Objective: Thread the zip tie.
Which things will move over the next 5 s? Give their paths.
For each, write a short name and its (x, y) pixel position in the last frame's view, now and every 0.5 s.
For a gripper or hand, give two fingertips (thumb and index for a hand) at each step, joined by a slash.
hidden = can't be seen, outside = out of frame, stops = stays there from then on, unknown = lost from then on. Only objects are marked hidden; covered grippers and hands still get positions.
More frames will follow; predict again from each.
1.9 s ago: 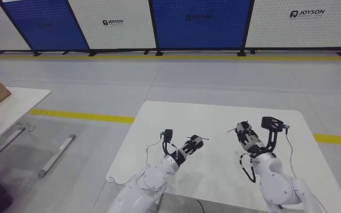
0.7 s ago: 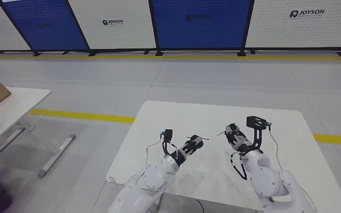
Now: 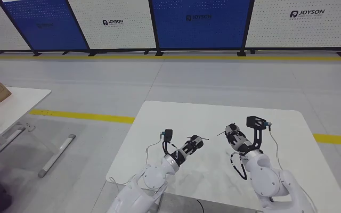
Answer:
black zip tie: (226, 129) (226, 129) (228, 128) (225, 131) (223, 133) (223, 133) (222, 133) (220, 134) stops
robot's right gripper: (226, 127)/(226, 127) (226, 127)/(226, 127) (227, 125)/(228, 125) (224, 127)/(224, 127) (222, 130)/(222, 130) (222, 130)/(222, 130) (222, 130)/(222, 130) (219, 131)/(219, 131) stops

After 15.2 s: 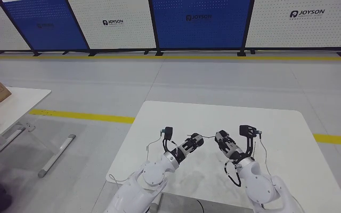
robot's right gripper: (215, 133)/(217, 133) (213, 134)/(213, 134) (212, 134)/(216, 134) (208, 134)/(225, 138) (215, 134)/(215, 134) (215, 134)/(215, 134) (208, 135)/(221, 136) (213, 134)/(214, 134) stops

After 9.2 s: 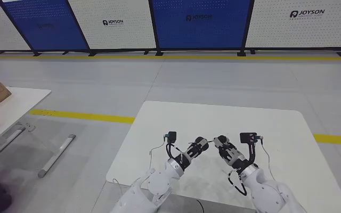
black zip tie: (217, 140) (217, 139) (218, 139) (218, 138) (217, 137) (215, 135) (214, 133) (214, 133) (216, 133) (217, 135) (219, 137)
robot's left gripper: (206, 139)/(207, 138) (207, 138)/(207, 138) (205, 137)/(207, 136) (203, 138)/(207, 135) (205, 137)/(205, 137) (203, 135)/(203, 134) (201, 133)/(201, 133) (201, 133)/(201, 133) (203, 133)/(203, 133) (203, 134)/(203, 134) (207, 137)/(207, 137)
robot's right gripper: (212, 139)/(217, 139) (214, 139)/(214, 139) (215, 138)/(215, 138) (216, 136)/(216, 136) (215, 137)/(216, 137) (208, 142)/(226, 141) (210, 145)/(230, 146) (210, 143)/(234, 141) (206, 146)/(231, 142) (209, 144)/(226, 142) (208, 142)/(221, 141)

